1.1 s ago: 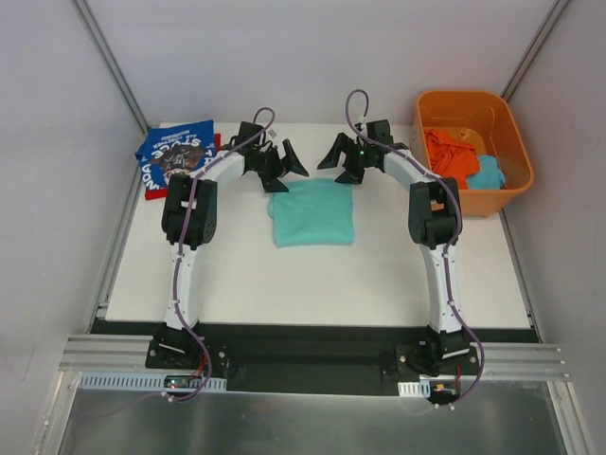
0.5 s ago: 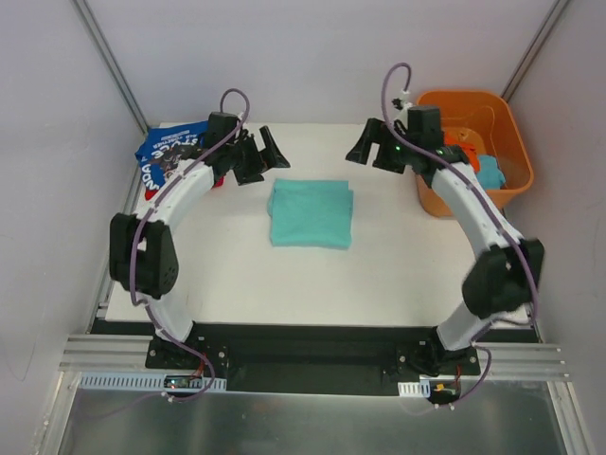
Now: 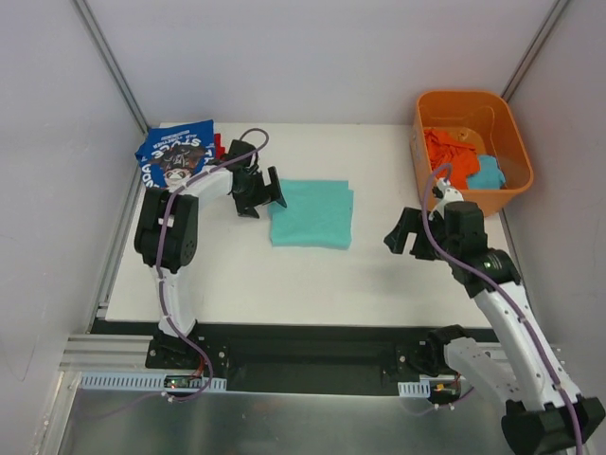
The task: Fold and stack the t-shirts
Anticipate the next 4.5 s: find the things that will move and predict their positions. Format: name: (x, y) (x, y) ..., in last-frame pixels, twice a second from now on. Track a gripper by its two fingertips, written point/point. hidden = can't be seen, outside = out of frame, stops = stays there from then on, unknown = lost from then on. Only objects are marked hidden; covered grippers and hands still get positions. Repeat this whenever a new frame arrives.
folded teal t-shirt: (312, 213) (320, 215) (292, 202) (237, 172) (197, 145) (186, 137) (186, 143) (179, 148) stops
robot's left gripper: (260, 215)/(286, 205) (289, 210)/(298, 208) (279, 202)/(281, 202) (215, 150)/(216, 151) (183, 117)/(184, 118) (161, 109)/(162, 109) (161, 129)/(162, 129) (132, 122)/(164, 124) (185, 139)/(221, 132) (229, 251)/(262, 244)
robot's right gripper: (386, 238)/(416, 242) (400, 254)/(433, 256) (403, 253)/(437, 255) (407, 251)/(442, 254) (407, 252)/(442, 255) (408, 252)/(443, 255) (405, 252)/(440, 257) (407, 249)/(441, 257) (409, 242)/(444, 250) (395, 261)/(426, 267)

